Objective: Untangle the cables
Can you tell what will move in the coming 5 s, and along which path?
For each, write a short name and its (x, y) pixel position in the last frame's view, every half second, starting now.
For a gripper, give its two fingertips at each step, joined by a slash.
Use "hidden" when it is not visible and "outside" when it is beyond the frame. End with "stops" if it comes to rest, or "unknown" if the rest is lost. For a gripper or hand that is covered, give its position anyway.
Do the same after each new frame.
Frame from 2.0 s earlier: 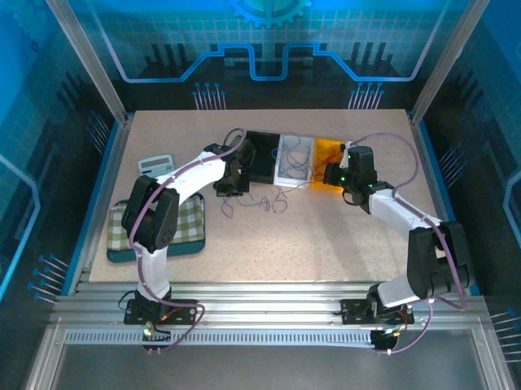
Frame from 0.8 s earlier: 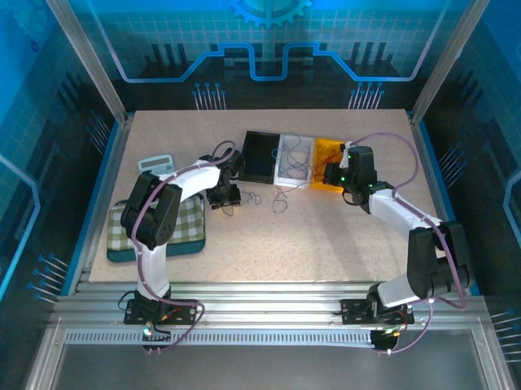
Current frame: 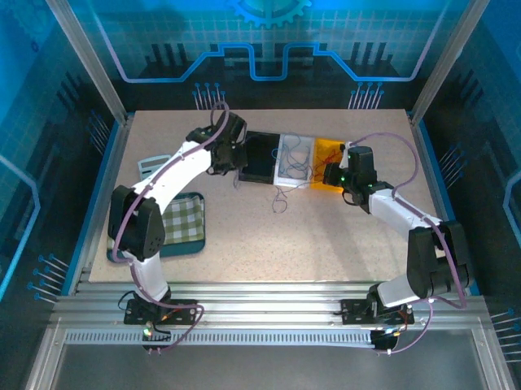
thin purple cable: (240, 163) (260, 151) (257, 153) stops
thin purple cable: (286, 197) (286, 197) (283, 197) (278, 198) (265, 202) (265, 202) (265, 208) (254, 167) (252, 150) (249, 137) (246, 125)
robot's left gripper: (235, 165)/(236, 165) (251, 145)/(251, 145) (251, 144)/(251, 144) (243, 148)/(264, 143) (232, 160)/(254, 151) (227, 171)/(248, 161) (226, 171)/(246, 161) (209, 191)/(226, 175) stops
robot's right gripper: (327, 169)/(327, 169) (328, 169)/(328, 169) (330, 169)/(330, 169) (310, 173)/(310, 173) (273, 194)/(273, 194) (270, 200)/(279, 196) (273, 201)/(273, 201) (256, 170)/(256, 170) (257, 137)/(257, 137) (256, 129)/(256, 129) (257, 113)/(257, 113)

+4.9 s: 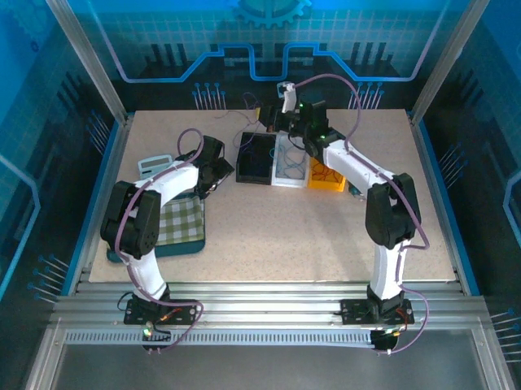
thin purple cable: (245, 124) (249, 131) (253, 140) (255, 144) (255, 152) (257, 158) (259, 160) (259, 160) (259, 161) (262, 162) (264, 163)
robot's left gripper: (209, 188)/(225, 172) (209, 188)/(225, 172) (207, 188)/(223, 171) (205, 187)/(222, 171) (204, 187)/(220, 171) (204, 188)/(220, 171) (204, 188)/(220, 171) (204, 189)/(220, 172) (208, 184)/(224, 168) (258, 163)/(274, 161) (272, 166)/(283, 168)
robot's right gripper: (257, 111)/(257, 111) (257, 118)/(257, 118) (264, 129)/(265, 129) (268, 134)/(268, 134) (259, 145)/(260, 145) (259, 150)/(268, 148) (260, 143)/(271, 141) (276, 149)/(287, 148) (285, 167)/(292, 167) (300, 159)/(307, 160) (301, 162)/(308, 163)

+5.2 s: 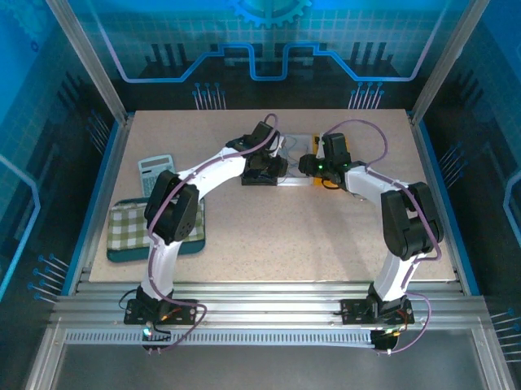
thin purple cable: (265, 163) (265, 162) (265, 161) (263, 160) (261, 159) hidden hidden (255, 154) stops
robot's left gripper: (273, 168)/(282, 170) (274, 169)/(276, 170) (272, 173)/(272, 173) (258, 165)/(259, 165) (256, 152)/(256, 152) (253, 160)/(259, 160) (249, 153)/(266, 152) (190, 162)/(217, 152) (146, 191)/(173, 180) (154, 186)/(181, 179) (163, 184)/(191, 181)
robot's right gripper: (302, 164)/(308, 165) (303, 162)/(310, 164) (304, 162)/(311, 164) (304, 162)/(311, 164) (308, 162)/(315, 164) (308, 162)/(315, 164) (308, 162)/(315, 164) (342, 165)/(351, 168) (352, 176)/(365, 177) (334, 184)/(361, 179) (334, 182)/(361, 178)

